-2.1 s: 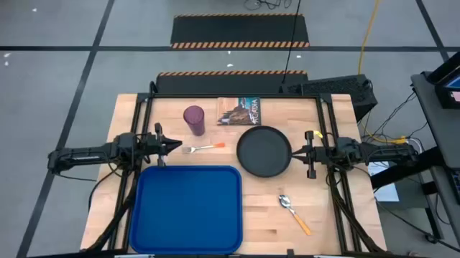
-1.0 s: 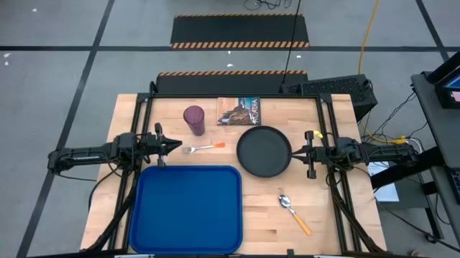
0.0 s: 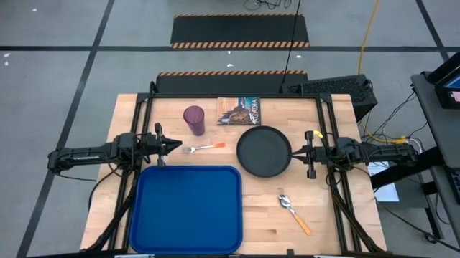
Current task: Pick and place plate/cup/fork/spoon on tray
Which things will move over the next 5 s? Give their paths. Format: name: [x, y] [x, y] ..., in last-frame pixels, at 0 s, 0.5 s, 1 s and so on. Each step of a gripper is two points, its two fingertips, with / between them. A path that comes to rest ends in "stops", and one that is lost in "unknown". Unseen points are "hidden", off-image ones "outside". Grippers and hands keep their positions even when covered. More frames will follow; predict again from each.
robot's left gripper: [182, 142]/[182, 144] [182, 142]/[182, 144] [182, 142]/[182, 144] [182, 142]/[182, 144] [182, 142]/[182, 144] [182, 142]/[182, 144] [182, 142]/[182, 144] [182, 142]/[182, 143] [180, 139]/[181, 141] [176, 133]/[177, 134] [186, 126]/[186, 128]
robot's right gripper: [288, 157]/[288, 157] [288, 157]/[288, 157] [288, 157]/[288, 157] [288, 157]/[288, 157] [291, 150]/[291, 150] [303, 132]/[303, 132] [295, 123]/[295, 123] [278, 121]/[278, 121] [269, 125]/[269, 125] [258, 133]/[258, 133] [257, 140]/[257, 140]

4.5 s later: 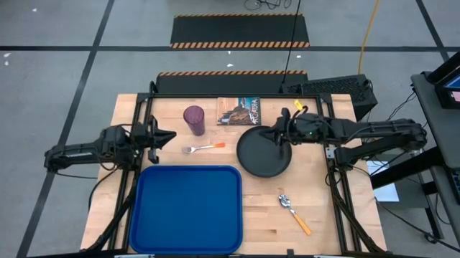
purple cup: [194, 120] [194, 120] [194, 120] [194, 120] [194, 120] [192, 118] [187, 127] [172, 147] [155, 168] [146, 179] [143, 180]
robot's left gripper: [176, 133]/[177, 134] [186, 126]/[186, 128] [200, 124]/[200, 129] [198, 113]/[201, 123] [192, 118]/[195, 124] [194, 123]/[194, 125] [190, 132]/[190, 133] [174, 152]/[174, 153] [160, 178]/[161, 178] [152, 187]/[152, 187] [151, 186]/[151, 186]

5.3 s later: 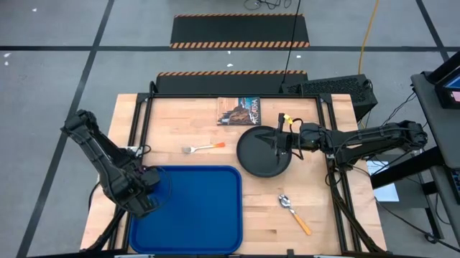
black round plate: [264, 151] [264, 151] [264, 151] [264, 151] [264, 151] [264, 151] [264, 151] [264, 151] [261, 150] [247, 148] [220, 160]
robot's left gripper: [149, 184]/[150, 186] [145, 181]/[149, 188] [154, 173]/[157, 182] [175, 156]/[178, 165] [196, 158]/[198, 167] [206, 159]/[209, 168] [208, 158]/[211, 167] [211, 154]/[213, 163] [212, 152]/[214, 160] [212, 151]/[214, 161] [199, 147]/[201, 157]
robot's right gripper: [255, 135]/[255, 135] [255, 136]/[255, 136] [256, 144]/[256, 144] [264, 154]/[264, 154] [261, 160]/[261, 159] [261, 172]/[261, 166] [263, 179]/[263, 172] [267, 178]/[267, 173] [264, 175]/[264, 174] [254, 174]/[254, 174] [232, 185]/[232, 185]

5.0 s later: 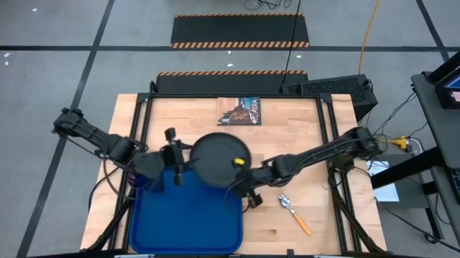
black round plate: [220, 160] [200, 185] [189, 204] [186, 211] [184, 211] stops
robot's left gripper: [199, 147]/[201, 157] [196, 147]/[198, 157] [200, 157]/[202, 166] [201, 161]/[203, 171] [201, 161]/[203, 171] [201, 162]/[203, 172] [201, 161]/[203, 171] [202, 159]/[205, 168] [203, 157]/[205, 167] [203, 155]/[206, 164] [203, 154]/[206, 163]
robot's right gripper: [232, 185]/[232, 185] [217, 209]/[217, 209] [210, 225]/[210, 225] [209, 229]/[208, 228] [206, 227]/[203, 223] [216, 219]/[214, 214] [212, 209]/[212, 208] stops

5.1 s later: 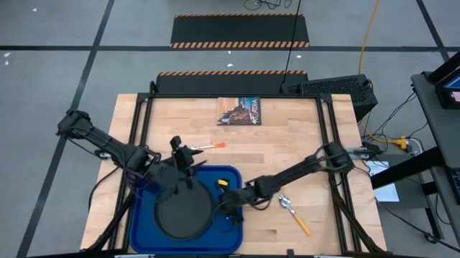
fork with orange handle: [203, 148] [203, 148] [203, 148] [203, 148] [203, 148] [207, 152] [215, 162] [223, 177] [228, 204] [226, 214] [221, 214]
robot's left gripper: [204, 151]/[208, 160] [201, 138]/[206, 145] [199, 145]/[202, 151] [199, 141]/[202, 149] [198, 144]/[200, 151] [201, 150]/[201, 150] [209, 152]/[209, 152] [216, 172]/[216, 172] [225, 195]/[224, 196] [227, 207]/[226, 207] [222, 208]/[221, 208]
robot's right gripper: [215, 208]/[214, 207] [245, 194]/[245, 193] [266, 167]/[266, 166] [266, 164]/[266, 163] [266, 164]/[266, 163] [264, 164]/[264, 163] [264, 163]/[264, 162] [267, 164]/[267, 163] [270, 166]/[270, 165] [269, 170]/[269, 169] [266, 169]/[266, 168]

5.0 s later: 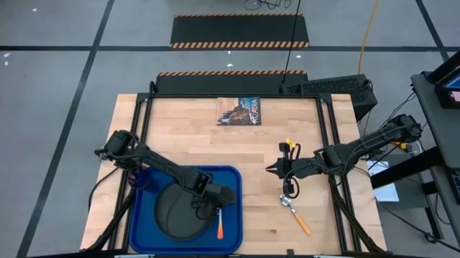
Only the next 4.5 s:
robot's left gripper: [222, 208]/[221, 208] [221, 209]/[219, 210] [221, 209]/[219, 209] [227, 209]/[221, 210] [229, 186]/[226, 191] [204, 155]/[206, 162] stops
robot's right gripper: [266, 169]/[266, 168] [266, 169]/[266, 168] [266, 169]/[266, 168] [266, 169]/[266, 168] [257, 174]/[257, 173] [227, 201]/[227, 200] [221, 213]/[221, 212] [220, 210]/[220, 209] [219, 217]/[219, 216] [217, 210]/[217, 210]

